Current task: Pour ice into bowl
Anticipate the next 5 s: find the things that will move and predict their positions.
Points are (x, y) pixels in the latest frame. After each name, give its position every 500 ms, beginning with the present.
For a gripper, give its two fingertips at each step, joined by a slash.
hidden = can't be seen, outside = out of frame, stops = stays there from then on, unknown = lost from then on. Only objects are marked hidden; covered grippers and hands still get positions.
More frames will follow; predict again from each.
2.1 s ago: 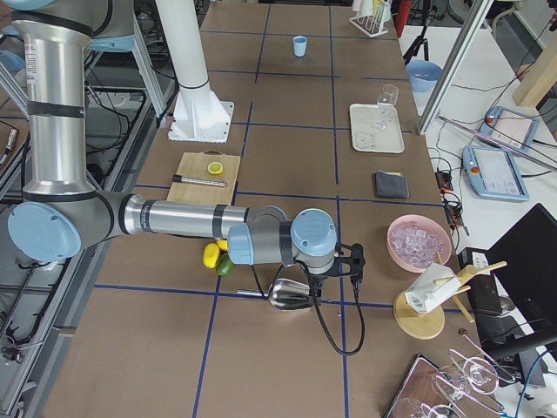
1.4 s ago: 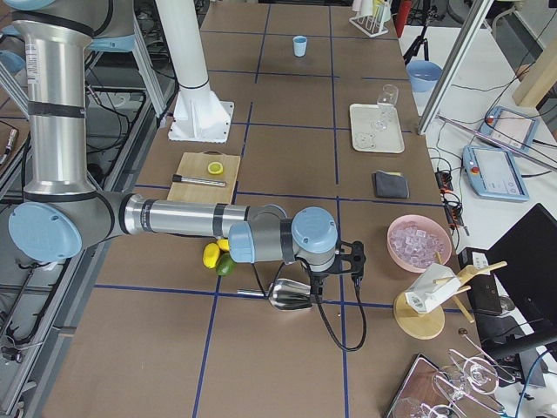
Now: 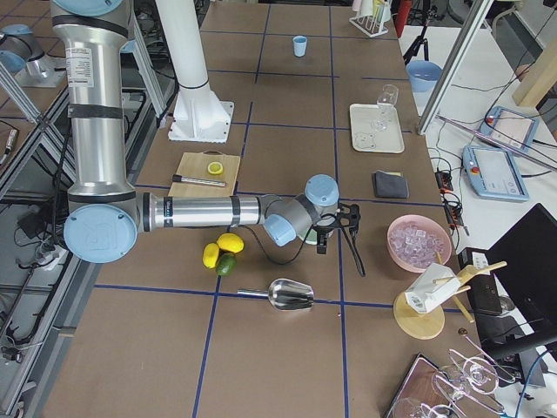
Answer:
pale green bowl: (314, 229) (314, 229) (314, 226) (312, 212) (317, 172) (321, 131) (315, 102) (306, 91) (300, 88) stops
robot's left gripper: outside outside outside (316, 1)/(313, 9) (303, 12)/(300, 20) (294, 24)/(293, 31) (290, 33)/(290, 40) (295, 39)/(296, 47) (299, 40)/(300, 49) (300, 48)/(301, 57) (302, 47)/(303, 54)
robot's right gripper: (325, 224)/(323, 248) (312, 231)/(310, 255) (309, 236)/(308, 250) (309, 231)/(309, 232) (311, 200)/(311, 201) (313, 144)/(313, 144) (306, 110)/(305, 111) (296, 99)/(295, 100) stops

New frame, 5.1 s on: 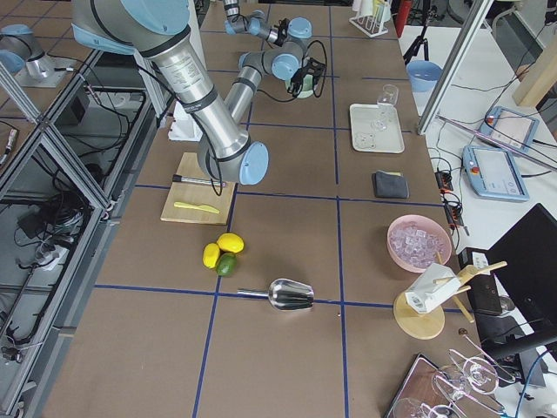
light blue cup: hidden hidden (312, 32) (317, 27) (316, 36) (315, 46) (309, 51) (304, 55) stops
robot's left gripper: (303, 46)/(304, 54) (309, 41)/(309, 48) (316, 32)/(316, 39) (321, 28)/(320, 36) (325, 34)/(324, 44) (321, 46)/(319, 58) (311, 53)/(309, 66) (311, 49)/(309, 63) (310, 49)/(307, 62) stops
robot's right gripper: (295, 96)/(295, 97) (293, 98)/(293, 98) (295, 101)/(294, 102) (295, 98)/(294, 102) (303, 87)/(299, 102) (307, 100)/(301, 117) (307, 110)/(302, 127) stops

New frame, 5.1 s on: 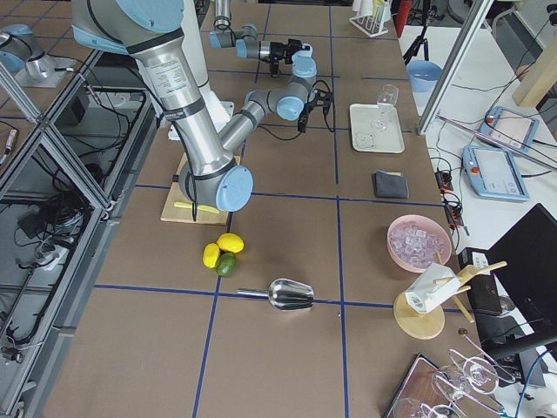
light blue cup: (303, 52) (303, 52) (303, 51) (302, 51) (301, 51) (300, 51) (301, 38) (303, 28) stops
robot's left gripper: (310, 50)/(307, 58) (310, 50)/(307, 58) (310, 50)/(307, 57) (310, 48)/(307, 57) (308, 50)/(303, 59) (309, 47)/(302, 58) (310, 35)/(303, 48) (309, 24)/(303, 37) (308, 26)/(303, 37) stops
robot's right gripper: (307, 114)/(303, 131) (308, 114)/(303, 131) (308, 113)/(303, 131) (307, 113)/(303, 130) (307, 112)/(303, 129) (306, 110)/(302, 127) (302, 106)/(298, 124) (298, 105)/(294, 122) (296, 103)/(292, 120) (296, 100)/(292, 117) (303, 92)/(300, 107)

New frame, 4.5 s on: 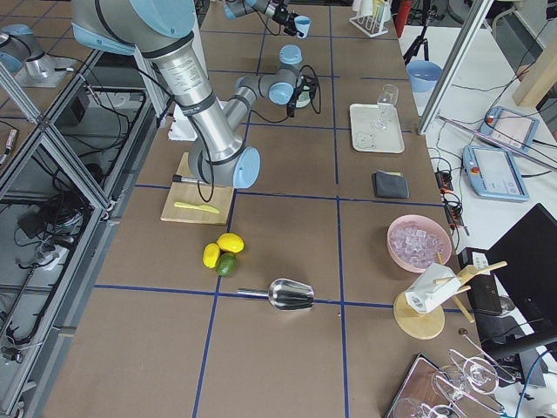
light blue cup: (302, 27) (302, 29) (303, 29) hidden hidden hidden (304, 48) stops
pale green bowl: (298, 95) (298, 95) (298, 95) (301, 92) (306, 87) (310, 86) (314, 95) (317, 102) (313, 124) (304, 156) (299, 181)
robot's left gripper: (306, 28)/(303, 36) (306, 30)/(304, 37) (306, 31)/(304, 38) (307, 32)/(305, 39) (307, 38)/(305, 44) (308, 42)/(308, 48) (308, 45)/(308, 52) (306, 44)/(305, 54) (305, 34)/(304, 43) (309, 23)/(306, 33) (314, 15)/(311, 27)
robot's right gripper: (296, 100)/(292, 116) (303, 92)/(300, 107) (299, 96)/(297, 110) (297, 103)/(296, 108) (300, 101)/(300, 101) (308, 95)/(308, 96) (310, 108)/(310, 109) (315, 115)/(314, 116) (312, 127)/(312, 128) (304, 162)/(304, 163) (293, 219)/(293, 220)

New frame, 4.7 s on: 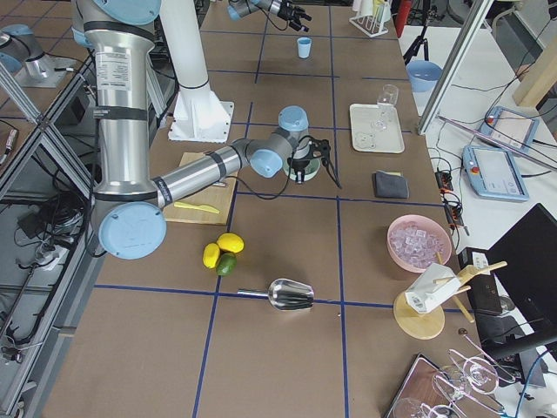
pale green bowl: (301, 166) (298, 189) (295, 212) (293, 224) hidden hidden hidden hidden (293, 224) stops
robot's left gripper: (310, 20)/(308, 31) (316, 12)/(312, 25) (319, 7)/(313, 19) (318, 3)/(312, 15) outside/(313, 8) outside outside outside stops
robot's right gripper: (301, 180)/(302, 181) (290, 233)/(291, 234) (295, 236)/(295, 239) (300, 228)/(302, 249) (304, 242)/(311, 268) (294, 258)/(303, 288) (290, 259)/(298, 290) (286, 264)/(292, 295) stops

